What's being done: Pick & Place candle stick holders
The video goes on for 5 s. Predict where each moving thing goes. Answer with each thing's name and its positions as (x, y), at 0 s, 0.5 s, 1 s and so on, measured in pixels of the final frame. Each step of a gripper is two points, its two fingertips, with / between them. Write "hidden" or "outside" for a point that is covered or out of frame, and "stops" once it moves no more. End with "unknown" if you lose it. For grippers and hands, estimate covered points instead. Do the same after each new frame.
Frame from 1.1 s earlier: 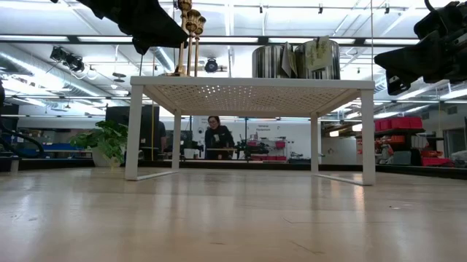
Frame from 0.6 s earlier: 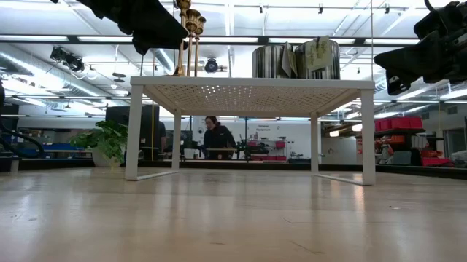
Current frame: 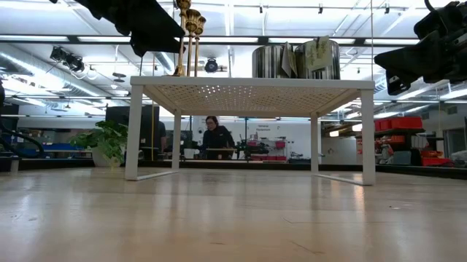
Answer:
robot's left gripper: (185, 50)/(184, 36) (169, 46)/(165, 29) (160, 53)/(155, 40) (149, 61)/(147, 57) (145, 58)/(145, 58) (133, 76)/(133, 76) (126, 78)/(126, 78) (121, 80)/(121, 80) (117, 67)/(117, 67) (112, 60)/(112, 60) (115, 61)/(114, 61)

